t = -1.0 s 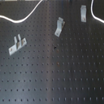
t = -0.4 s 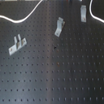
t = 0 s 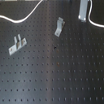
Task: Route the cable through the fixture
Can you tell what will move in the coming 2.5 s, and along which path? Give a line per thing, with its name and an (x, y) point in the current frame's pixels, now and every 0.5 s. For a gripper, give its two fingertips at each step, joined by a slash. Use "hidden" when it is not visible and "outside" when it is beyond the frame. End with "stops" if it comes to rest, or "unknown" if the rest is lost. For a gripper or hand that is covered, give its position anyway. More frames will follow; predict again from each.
white cable: (90, 18) (89, 18) (88, 17) (86, 15) (84, 10) (82, 6)
robot gripper: outside outside (82, 5)/(83, 3) (80, 6)/(81, 4) (77, 7)/(78, 5) (74, 9)/(75, 6)

